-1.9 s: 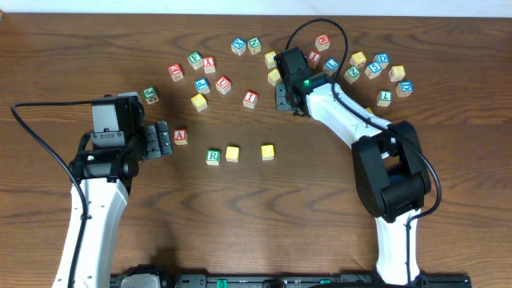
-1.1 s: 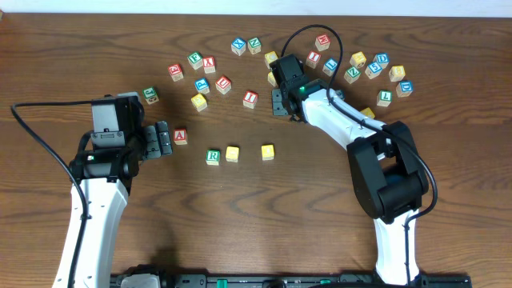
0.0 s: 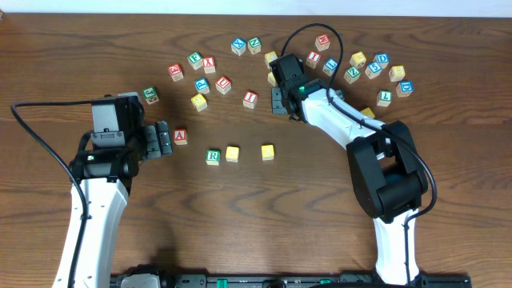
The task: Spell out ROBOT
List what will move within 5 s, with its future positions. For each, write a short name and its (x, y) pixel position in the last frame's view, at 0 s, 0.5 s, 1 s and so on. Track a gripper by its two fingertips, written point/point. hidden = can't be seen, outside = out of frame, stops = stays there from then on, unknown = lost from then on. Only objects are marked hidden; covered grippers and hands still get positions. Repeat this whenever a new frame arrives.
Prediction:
robot's right gripper: (285, 100)/(292, 100) (286, 100)/(293, 100) (296, 85)/(304, 85) (277, 106)/(285, 106) (258, 122)/(266, 121) (260, 138)/(268, 137) (248, 138)/(256, 137) (243, 147)/(251, 146) (243, 147)/(251, 146) (246, 150)/(253, 149) (249, 154)/(256, 154)

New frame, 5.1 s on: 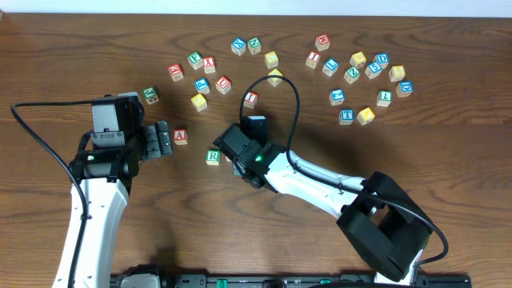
robot's right gripper: (249, 155)/(257, 155) (245, 157)/(253, 157) (245, 158)/(252, 157) (243, 159)/(255, 158) (243, 158)/(255, 158) (244, 159)/(256, 158) (243, 155)/(256, 154) (240, 143)/(255, 141) (235, 109)/(251, 106) (285, 84)/(301, 84) (312, 89)/(327, 90)

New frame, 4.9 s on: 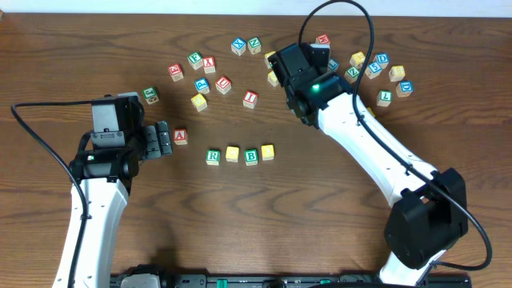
robot's right gripper: (308, 88)/(324, 89) (325, 99)/(340, 99) (331, 111)/(344, 111) (326, 114)/(338, 114) (335, 115)/(347, 115) (345, 112)/(358, 113) (345, 112)/(357, 113) (343, 114)/(359, 114) (343, 121)/(358, 122) (340, 115)/(357, 116) (341, 109)/(355, 110)

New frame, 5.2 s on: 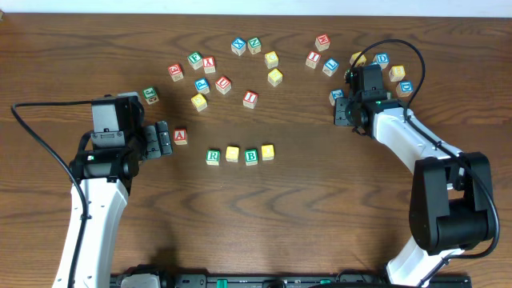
robot's right gripper: (341, 109)/(354, 110) (342, 112)/(354, 113) (340, 123)/(353, 124) (340, 109)/(352, 110) (341, 111)/(353, 112) (341, 118)/(355, 118) (342, 115)/(353, 116) (343, 115)/(353, 116) (341, 116)/(349, 116) (334, 102)/(341, 102) (310, 89)/(318, 88)

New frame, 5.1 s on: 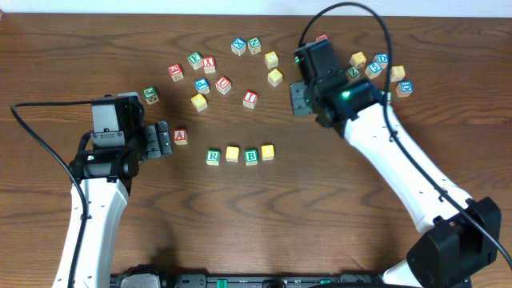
robot's right gripper: (303, 92)/(311, 90) (291, 140)/(298, 138) (281, 151)/(288, 150) (281, 149)/(289, 148) (284, 153)/(292, 152) (284, 153)/(291, 153) (282, 152)/(290, 151) (281, 151)/(290, 150) (279, 152)/(292, 150) stops

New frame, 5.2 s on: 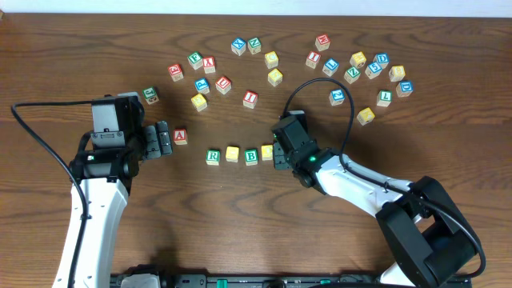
blue T block: hidden hidden (286, 154) (286, 154) (286, 154) hidden (275, 155) (275, 155) (272, 156) (269, 157) (267, 158)
yellow O block: (268, 152) (268, 152) (268, 152) (268, 152) (268, 152) (268, 152) (263, 153) (263, 153) (260, 153) (257, 154) (255, 154)
robot's right gripper: (279, 147)/(294, 146) (281, 142)/(296, 141) (293, 132)/(304, 132) (300, 143)/(302, 143) (296, 146)/(297, 145) (297, 149)/(297, 149) (284, 150)/(285, 150) (285, 150)/(286, 150) (281, 150)/(281, 150) (276, 152)/(276, 152) (297, 141)/(297, 141)

